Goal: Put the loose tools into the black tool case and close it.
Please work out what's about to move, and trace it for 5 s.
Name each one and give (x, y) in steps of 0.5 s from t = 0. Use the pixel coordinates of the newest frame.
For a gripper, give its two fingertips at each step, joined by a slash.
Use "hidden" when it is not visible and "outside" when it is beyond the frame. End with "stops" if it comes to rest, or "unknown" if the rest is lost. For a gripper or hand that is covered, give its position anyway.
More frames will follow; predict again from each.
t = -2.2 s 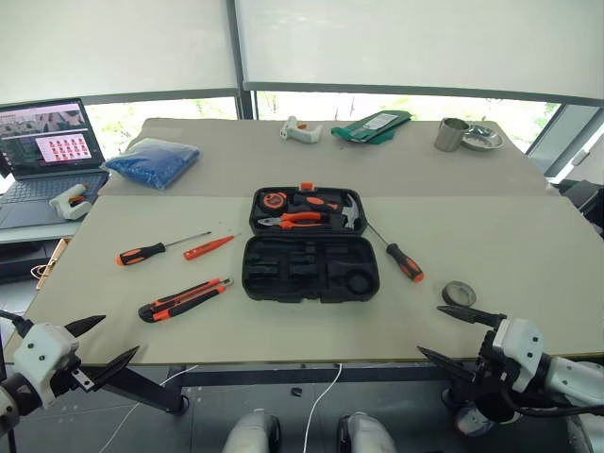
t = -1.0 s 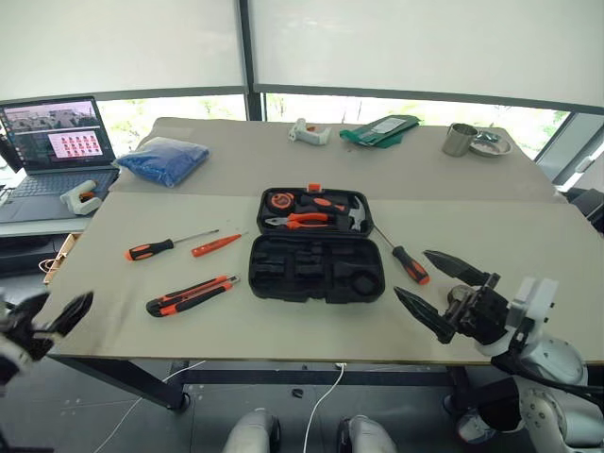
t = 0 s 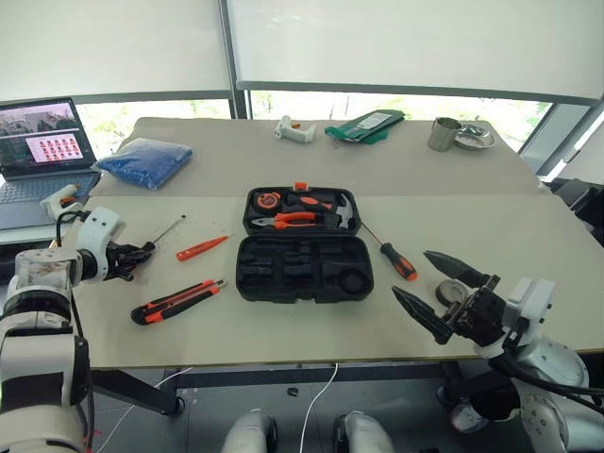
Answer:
black and orange flathead screwdriver: (154, 243) (225, 222) (301, 239) (301, 243) (303, 243) (304, 244) (305, 245) (302, 245) stops
black and orange screwdriver: (394, 252) (394, 252) (394, 252) (394, 252) (394, 252) (394, 252) (394, 252) (394, 252) (394, 252) (402, 244) (390, 236)
left gripper: (148, 248)/(151, 255) (217, 222)/(219, 231) (288, 236)/(287, 246) (292, 240)/(289, 253) (295, 239)/(278, 265) (286, 231)/(271, 265) (261, 212)/(269, 244) (228, 226)/(246, 260) (208, 260)/(223, 299) (223, 254)/(238, 295) (222, 253)/(239, 293)
right gripper: (424, 252)/(392, 287) (435, 244)/(404, 279) (439, 241)/(410, 277) (434, 248)/(405, 285) (428, 252)/(400, 287) (441, 261)/(411, 293) (483, 278)/(448, 304) (506, 285)/(467, 307) (471, 266)/(437, 285) (424, 243)/(407, 257) (406, 240)/(400, 250)

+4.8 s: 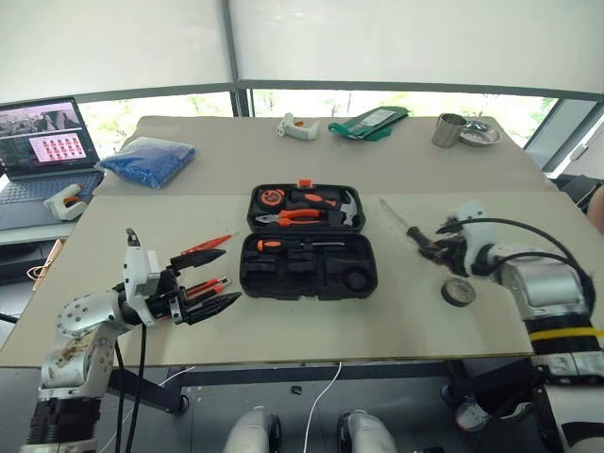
black and orange screwdriver: (414, 233) (354, 240) (314, 249) stops
left gripper: (226, 251)/(242, 293) (215, 255)/(235, 293) (208, 259)/(230, 294) (209, 256)/(231, 291) (210, 254)/(232, 289) (212, 259)/(235, 293) (206, 261)/(230, 293) (91, 297)/(130, 315) (122, 247)/(153, 266) (181, 241)/(205, 259) (201, 243)/(209, 250)
right gripper: (428, 242)/(419, 250) (374, 238)/(371, 251) (336, 237)/(337, 253) (326, 220)/(326, 236) (316, 203)/(315, 220) (309, 247)/(309, 253) (299, 247)/(299, 253) (368, 248)/(354, 288) (394, 243)/(371, 282) (393, 225)/(367, 264) (396, 237)/(370, 277)

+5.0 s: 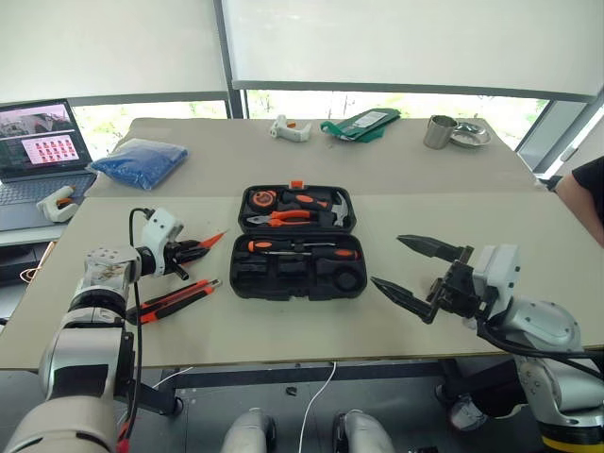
orange voltage tester pen: (203, 245) (263, 241) (272, 259) (275, 257) (271, 257) (273, 258) (274, 259) stops
left gripper: (201, 243)/(209, 250) (259, 233)/(261, 248) (269, 252)/(267, 265) (273, 250)/(270, 263) (269, 251)/(267, 263) (271, 253)/(271, 262) (273, 254)/(274, 262) (274, 253)/(274, 259) (273, 249)/(272, 255) (181, 279)/(194, 294) (69, 314)/(102, 339)
right gripper: (396, 237)/(370, 277) (383, 233)/(367, 277) (381, 238)/(367, 282) (381, 238)/(365, 283) (380, 237)/(364, 281) (379, 239)/(363, 282) (379, 242)/(362, 284) (379, 247)/(362, 289) (379, 252)/(364, 294) (376, 265)/(365, 311) (371, 273)/(361, 323)

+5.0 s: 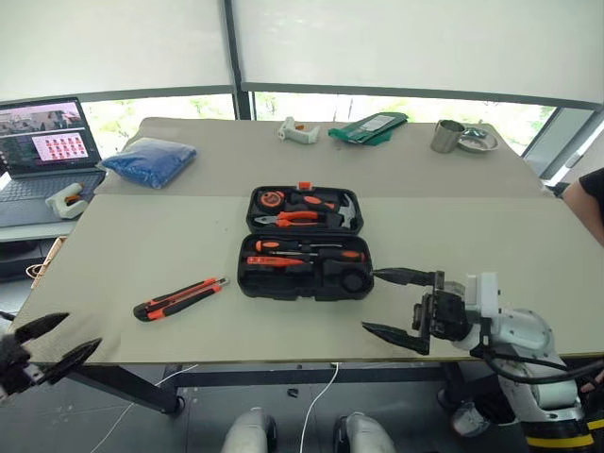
orange and black utility knife: (181, 300) (208, 292) (241, 281) (286, 277) (281, 277) (286, 277) (289, 282) (292, 289) stops
left gripper: (69, 314)/(102, 339) (154, 286)/(175, 313) (221, 272)/(232, 298) (291, 267)/(292, 292) (286, 269)/(286, 291) (289, 269)/(289, 291) (291, 257)/(291, 273) (292, 236)/(293, 243) (296, 281)/(297, 286) (301, 279)/(301, 284) (311, 261)/(311, 267)
right gripper: (371, 273)/(361, 323) (375, 263)/(364, 312) (391, 256)/(378, 303) (406, 252)/(391, 296) (406, 262)/(391, 307) (406, 264)/(391, 309) (403, 264)/(388, 308) (400, 264)/(385, 307) (396, 262)/(381, 306) stops

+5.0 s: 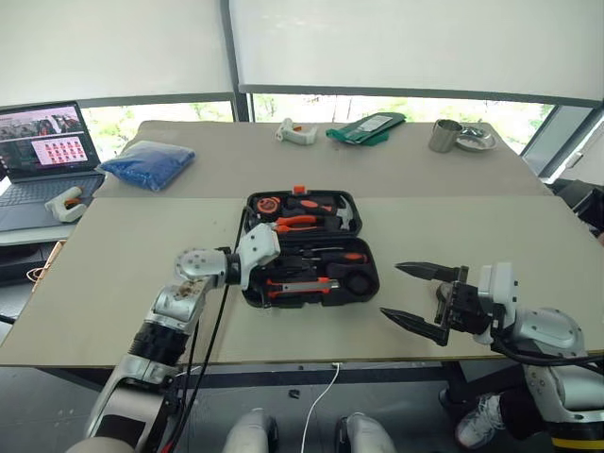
roll of black tape: (448, 292) (448, 292) (448, 292) (448, 292) (448, 292) (451, 292) (422, 271) (376, 264) (355, 280) (351, 280) (348, 281)
left gripper: (311, 261)/(311, 267) (317, 273)/(317, 277) (307, 277)/(307, 281) (273, 278)/(277, 301) (235, 276)/(244, 323) (257, 280)/(263, 332) (261, 276)/(270, 327) (252, 270)/(264, 316) (244, 267)/(256, 308) (230, 251)/(236, 272) (227, 246)/(228, 251)
right gripper: (394, 265)/(379, 308) (396, 266)/(381, 309) (403, 265)/(387, 306) (449, 278)/(427, 315) (492, 294)/(465, 327) (453, 292)/(438, 313) (418, 273)/(413, 282) (372, 265)/(367, 273) (354, 275)/(350, 283) (366, 250)/(361, 257) (364, 234)/(361, 240)

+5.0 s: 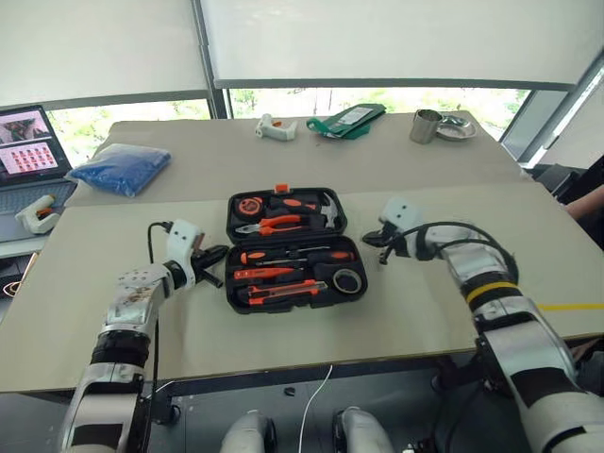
black and orange flathead screwdriver: (295, 252) (293, 260) (309, 284) (313, 286) (313, 286) (314, 284) (314, 275) (311, 265) hidden hidden hidden
black and orange screwdriver: (316, 260) (315, 266) (331, 295) (337, 296) (337, 296) (337, 294) (336, 284) (333, 274) hidden hidden hidden
orange voltage tester pen: (277, 270) (275, 279) (286, 305) (293, 309) (293, 309) (294, 305) (295, 294) (291, 286) hidden hidden hidden
orange and black utility knife: (290, 290) (291, 300) (299, 330) (309, 334) (309, 334) (309, 330) (310, 318) (307, 308) hidden hidden hidden
roll of black tape: (348, 281) (356, 290) (373, 330) (382, 327) (382, 327) (382, 325) (381, 312) (377, 301) hidden hidden hidden
black tool case: (305, 250) (302, 257) (317, 283) (325, 285) (325, 285) (325, 282) (325, 268) (323, 261) (329, 293) (332, 293) (325, 280)
left gripper: (227, 246)/(228, 251) (242, 253)/(243, 259) (257, 270)/(257, 276) (227, 260)/(244, 276) (261, 253)/(261, 260) (263, 248)/(263, 254) (261, 239)/(262, 244) (240, 237)/(245, 249) (218, 267)/(229, 293) (256, 247)/(256, 251) (259, 265)/(259, 271)
right gripper: (364, 234)/(361, 240) (355, 241)/(354, 246) (374, 271)/(373, 277) (402, 255)/(394, 266) (376, 244)/(374, 251) (375, 243)/(374, 250) (375, 235)/(374, 241) (395, 229)/(389, 239) (432, 255)/(418, 278) (400, 341)/(399, 344) (370, 300)/(368, 305)

